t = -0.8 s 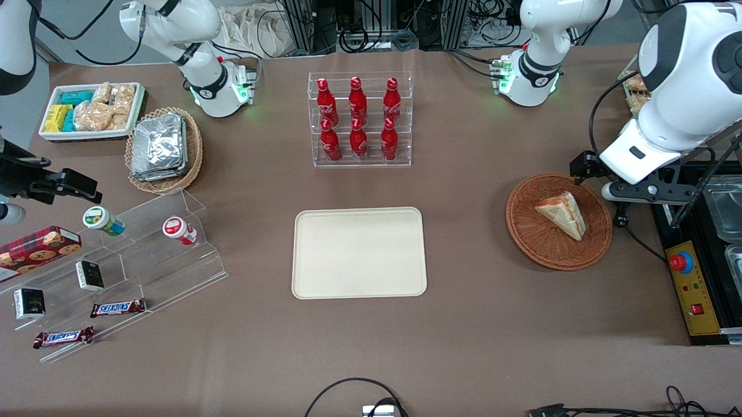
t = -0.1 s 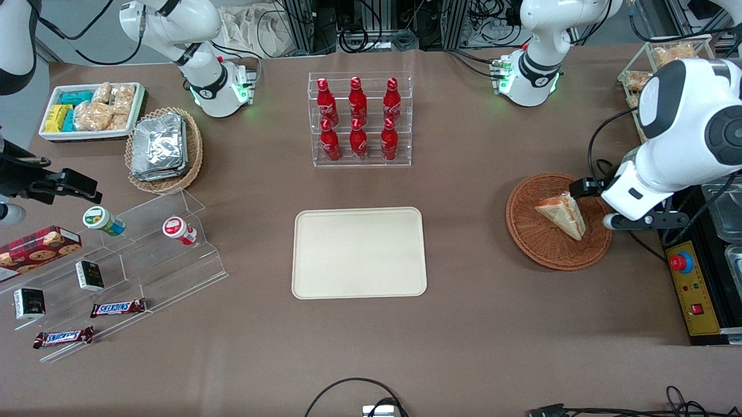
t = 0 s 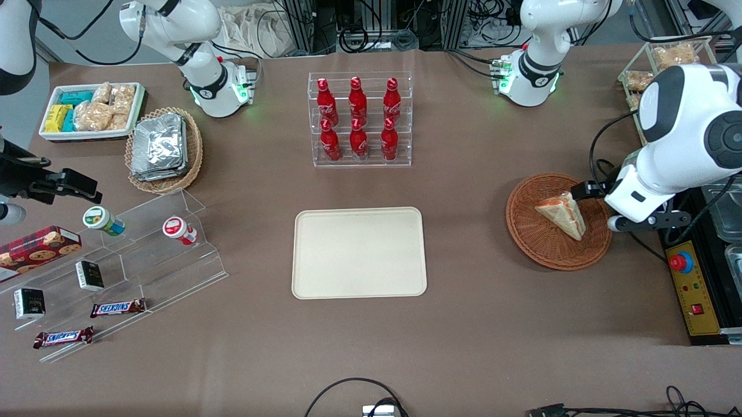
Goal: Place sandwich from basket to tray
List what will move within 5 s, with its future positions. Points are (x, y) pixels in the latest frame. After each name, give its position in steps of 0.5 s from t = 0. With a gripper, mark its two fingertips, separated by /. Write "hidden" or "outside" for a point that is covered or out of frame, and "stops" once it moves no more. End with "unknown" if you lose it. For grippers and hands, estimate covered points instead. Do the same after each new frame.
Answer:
triangular sandwich: (563, 214) (563, 214) (563, 214) (563, 214) (563, 215) (552, 217) (493, 223) (442, 236) (409, 248) stops
gripper: (579, 197)/(619, 192) (589, 206)/(617, 189) (568, 214)/(589, 192) (557, 213)/(577, 191) (555, 213)/(564, 201) (552, 212)/(558, 206) (490, 199)/(498, 197) (415, 215)/(422, 215) (406, 233)/(413, 233) (398, 237)/(419, 237) (421, 237)/(458, 233)

